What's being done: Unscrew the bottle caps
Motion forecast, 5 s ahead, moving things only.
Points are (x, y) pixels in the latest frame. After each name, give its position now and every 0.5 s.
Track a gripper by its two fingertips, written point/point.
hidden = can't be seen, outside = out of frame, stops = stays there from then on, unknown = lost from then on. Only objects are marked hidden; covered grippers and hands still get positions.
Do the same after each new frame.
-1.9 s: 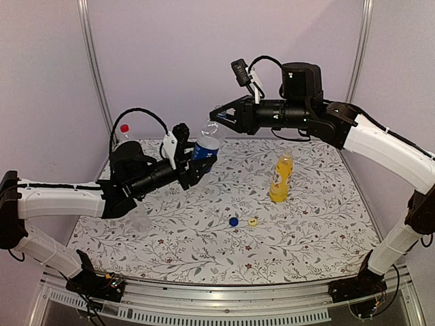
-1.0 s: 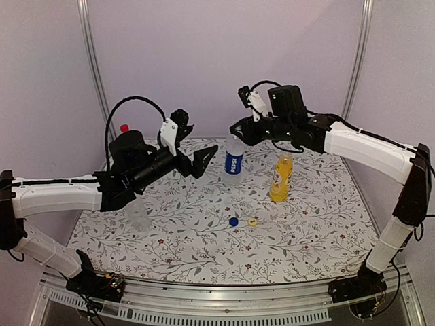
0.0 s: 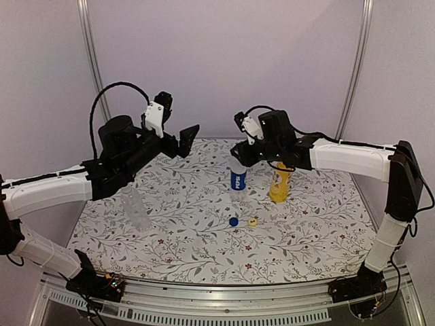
clear bottle with red and white label: hidden (131, 153) (131, 153) (131, 153) (131, 153) (131, 153) (134, 141) (170, 116) (201, 130) (210, 139) (215, 142)
red bottle cap: hidden hidden hidden hidden hidden hidden (125, 115) (143, 85) (170, 91) (181, 100) (186, 103)
robot's left gripper: (170, 114)/(198, 127) (145, 103)/(173, 113) (120, 106)/(146, 112) (110, 118)/(129, 119) (119, 125)/(133, 125) (124, 127)/(131, 127) (124, 118)/(130, 118) (147, 80)/(149, 84) (175, 87)/(174, 93) (188, 97)/(187, 103) (191, 98)/(190, 104)
robot's right gripper: (232, 151)/(242, 147) (229, 154)/(249, 144) (231, 136)/(254, 126) (231, 138)/(254, 127) (230, 140)/(253, 129) (231, 145)/(253, 133) (232, 145)/(254, 133) (235, 122)/(253, 106) (215, 134)/(226, 110) (213, 149)/(221, 122) (209, 156)/(215, 134)

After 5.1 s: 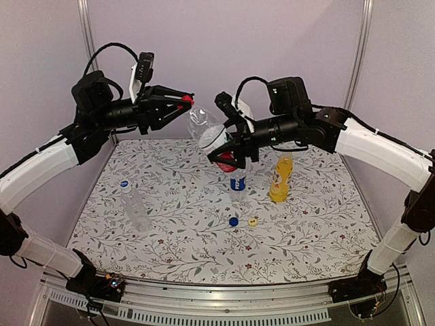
clear bottle with red and white label: (215, 142) (216, 142) (224, 147) (227, 143) (238, 147) (240, 148) (240, 153) (240, 155) (240, 155) (242, 143) (241, 142)
red bottle cap: (186, 103) (188, 103) (197, 108) (205, 104) (221, 108) (224, 110) (224, 115) (224, 117) (225, 117) (231, 105) (230, 104)
robot's left gripper: (191, 98)/(190, 104) (193, 99)/(192, 105) (198, 102)/(197, 111) (197, 99)/(198, 117) (201, 102)/(205, 121) (208, 112)/(212, 131) (219, 105)/(219, 119) (227, 112)/(224, 120) (227, 112)/(225, 117) (231, 100)/(235, 103) (230, 95)/(241, 97)
robot's right gripper: (209, 157)/(215, 135) (208, 157)/(212, 139) (217, 159)/(218, 146) (221, 158)/(222, 146) (230, 157)/(232, 145) (234, 157)/(237, 145) (233, 163)/(233, 152) (233, 165)/(233, 154) (233, 166)/(233, 155) (234, 149)/(238, 140) (235, 145)/(241, 136)

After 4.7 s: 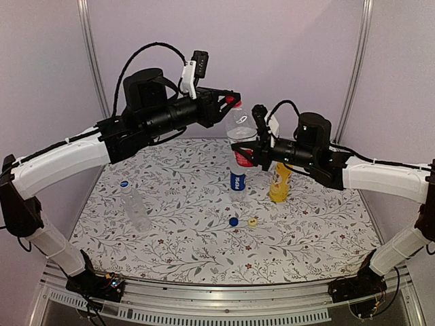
clear bottle with red and white label: (243, 139) (240, 144) (236, 153) (236, 155) (236, 151) (237, 140) (237, 138) (237, 145) (237, 151) stops
red bottle cap: (233, 101) (229, 106) (224, 115) (223, 117) (224, 112) (225, 101) (224, 100) (222, 107) (221, 114) stops
robot's left gripper: (233, 96)/(239, 98) (226, 97)/(242, 102) (224, 100)/(223, 114) (226, 109)/(223, 119) (226, 110)/(225, 115) (225, 96)/(232, 98) (219, 92)/(235, 95) (223, 95)/(231, 106) (223, 102)/(223, 111) (225, 106)/(224, 114) (225, 103)/(227, 108)
robot's right gripper: (234, 144)/(240, 136) (233, 150)/(237, 140) (229, 165)/(229, 154) (229, 167)/(228, 156) (229, 166)/(228, 155) (229, 145)/(234, 137) (230, 143)/(237, 134) (230, 156)/(233, 146) (230, 163)/(230, 153) (230, 163)/(231, 153) (230, 156)/(233, 146)

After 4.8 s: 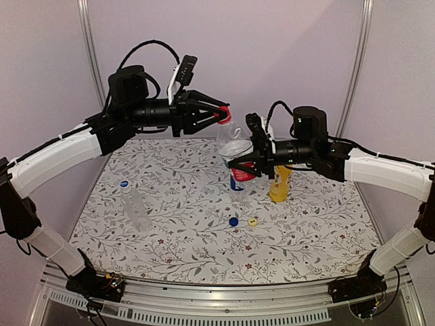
clear bottle with red and white label: (237, 151) (236, 150) (235, 148) (231, 152) (230, 155) stops
red bottle cap: (222, 113) (221, 111) (219, 109) (214, 113) (213, 117) (211, 121) (211, 119) (211, 119) (211, 119) (210, 119) (210, 127)
robot's left gripper: (225, 107)/(225, 113) (222, 101)/(227, 102) (210, 95)/(224, 96) (216, 102)/(213, 117) (217, 105)/(215, 120) (212, 99)/(212, 116) (215, 104)/(217, 123) (215, 109)/(217, 123) (214, 109)/(215, 121) stops
robot's right gripper: (230, 163)/(231, 153) (233, 148)/(237, 140) (232, 148)/(237, 140) (224, 165)/(225, 155) (224, 168)/(224, 159) stops

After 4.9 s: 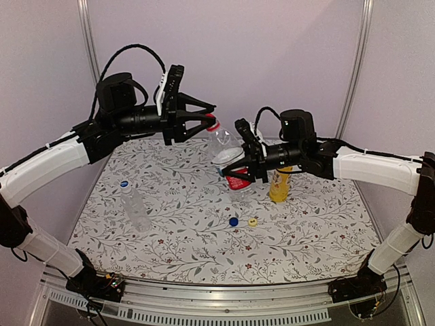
clear bottle with red and white label: (230, 158) (231, 157) (232, 155) (235, 154) (241, 154) (236, 162) (232, 165) (232, 165) (229, 165) (217, 163) (205, 162)
red bottle cap: (210, 120) (209, 160) (208, 201) (207, 226) stops
robot's left gripper: (213, 109)/(214, 120) (213, 110)/(214, 119) (212, 109)/(215, 122) (200, 103)/(211, 124) (177, 121)/(192, 139) (194, 127)/(203, 143) (211, 121)/(217, 129) (219, 127)/(222, 132) (221, 128)/(223, 132) (206, 117)/(211, 122) (204, 132)/(210, 136)
robot's right gripper: (224, 171)/(224, 162) (224, 171)/(224, 163) (224, 171)/(225, 162) (230, 165)/(232, 158) (237, 162)/(240, 154) (229, 176)/(231, 167) (225, 178)/(227, 168) (225, 177)/(227, 168) (224, 180)/(227, 165) (232, 174)/(242, 153) (241, 170)/(255, 150)

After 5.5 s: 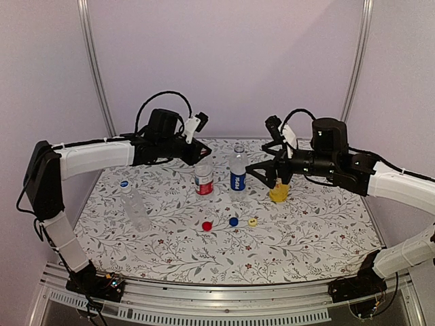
clear unlabeled bottle with blue and white cap: (135, 207) (135, 207) (135, 207) (135, 207) (135, 207) (135, 207) (136, 208) (154, 197) (196, 176) (226, 161) (229, 159)
robot's left gripper: (203, 148)/(209, 151) (201, 147)/(212, 154) (191, 135)/(211, 147) (139, 133)/(165, 136) (118, 180)/(142, 181) (121, 190)/(137, 190) (123, 190)/(133, 190) (137, 179)/(144, 180) (176, 146)/(180, 149) (204, 130)/(206, 133) (207, 131)/(208, 134)
robot's right gripper: (247, 169)/(263, 149) (249, 169)/(264, 149) (249, 168)/(266, 149) (257, 157)/(277, 144) (256, 158)/(275, 146) (256, 162)/(275, 150) (254, 163)/(273, 152) (252, 164)/(271, 151) (231, 166)/(242, 147) (220, 176)/(228, 153) (222, 173)/(228, 157)

